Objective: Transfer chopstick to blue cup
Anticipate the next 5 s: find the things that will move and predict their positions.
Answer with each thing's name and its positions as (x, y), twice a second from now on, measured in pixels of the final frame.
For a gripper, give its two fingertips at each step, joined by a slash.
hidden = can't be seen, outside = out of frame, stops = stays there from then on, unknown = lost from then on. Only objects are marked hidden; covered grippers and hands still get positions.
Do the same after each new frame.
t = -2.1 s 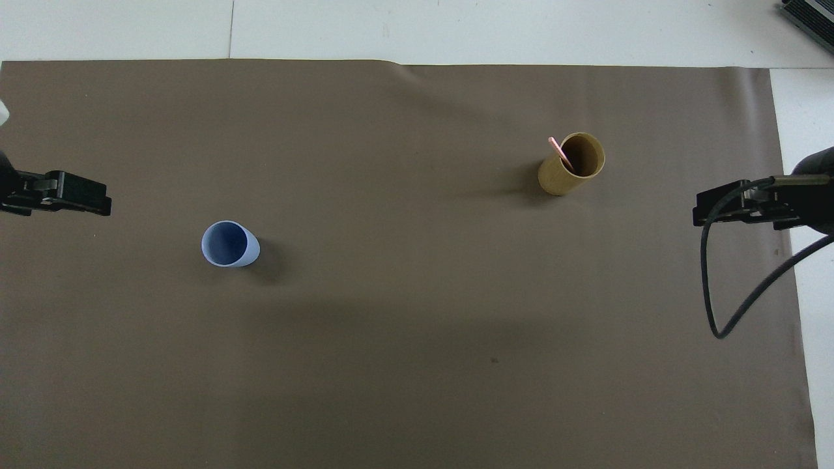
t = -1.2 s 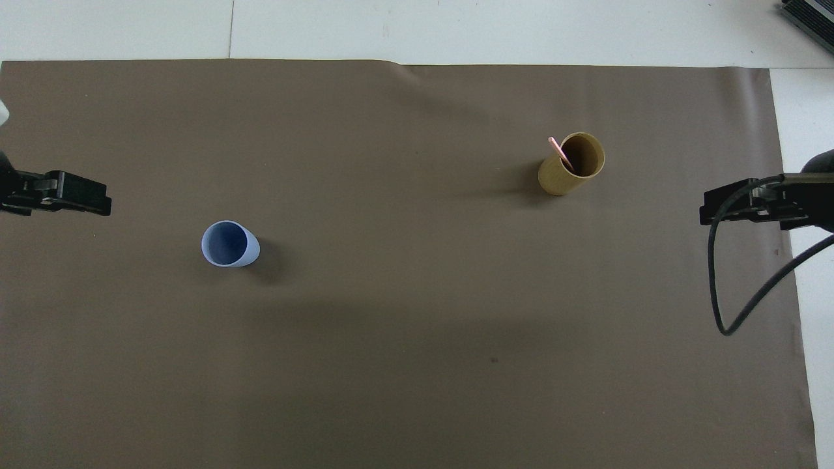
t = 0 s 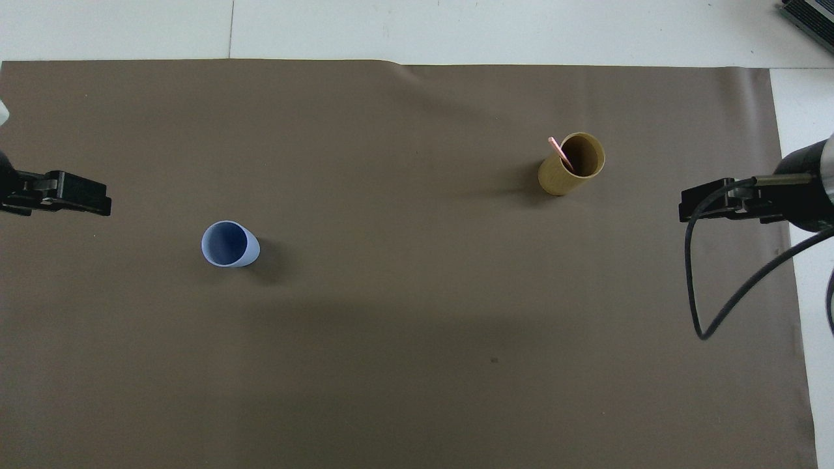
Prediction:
blue cup: (231, 244) (231, 244) (231, 244) (231, 244) (232, 248) (233, 242) (259, 219) (365, 231) (400, 241) (411, 243) (414, 245)
pink chopstick: (562, 155) (562, 155) (562, 155) (562, 155) hidden hidden hidden hidden hidden hidden (589, 134)
robot's left gripper: (101, 205)/(25, 206) (101, 215)/(25, 216) (136, 220)/(70, 222) (204, 242)/(149, 245) (234, 256)/(184, 259) (213, 251)/(207, 252) (237, 217)/(234, 217) (350, 227)/(348, 228) (373, 241)/(371, 241) (395, 248)/(393, 248) (410, 246)/(381, 250)
robot's right gripper: (762, 214)/(686, 212) (751, 207)/(674, 209) (687, 185)/(614, 193) (651, 158)/(581, 180) (613, 155)/(551, 176) (591, 152)/(533, 170) (580, 145)/(540, 157) (572, 138)/(546, 145) (557, 131)/(551, 132) (597, 109)/(591, 110) (658, 106)/(652, 105)

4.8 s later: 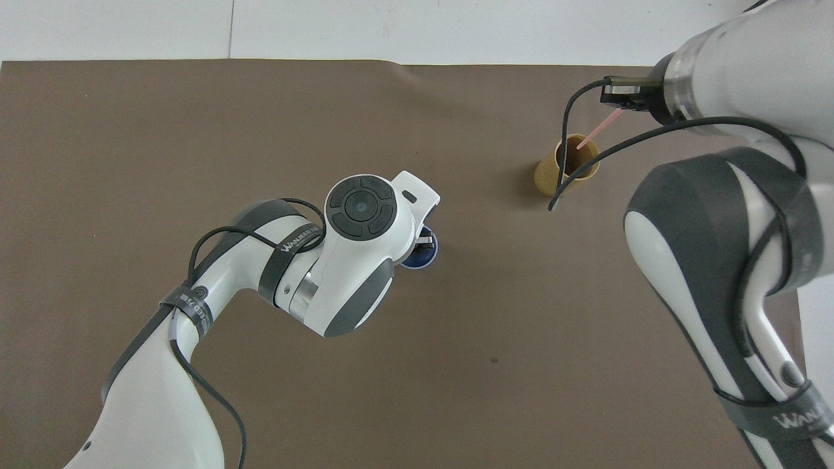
pink chopstick: (601, 126) (573, 145) (524, 168) (440, 211) (429, 226) (423, 233) (433, 245) (439, 249) stops
robot's left gripper: (402, 248)/(390, 250) (409, 234)/(359, 243) (296, 200)/(238, 208) (176, 207)/(111, 206) (122, 217)/(51, 213) (133, 221)/(64, 215) (105, 219)/(34, 217) stops
robot's right gripper: (639, 100)/(632, 99) (642, 118)/(636, 117) (567, 143)/(561, 142) (468, 191)/(462, 190) (450, 206)/(444, 206) (440, 214)/(434, 214) (454, 213)/(410, 215) (520, 196)/(457, 192) (697, 203)/(627, 195) (773, 210)/(696, 200) (790, 224)/(713, 214)

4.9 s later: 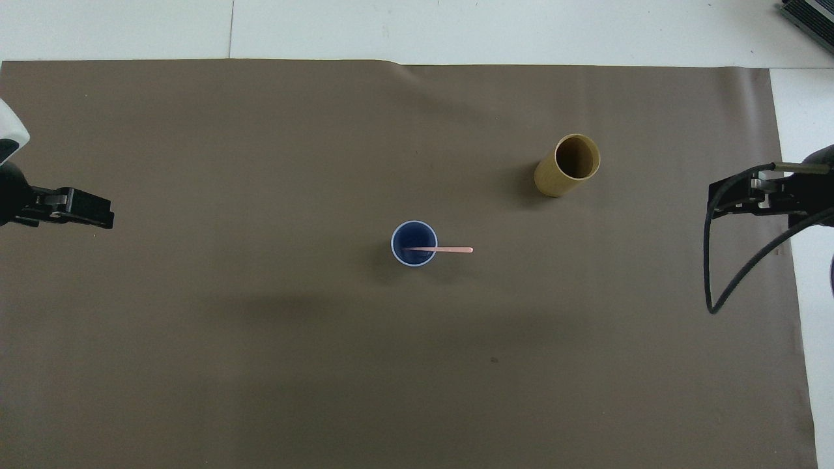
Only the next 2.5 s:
robot's right gripper: (792, 219)/(714, 210) (780, 237)/(705, 227) (776, 237)/(702, 228) stops

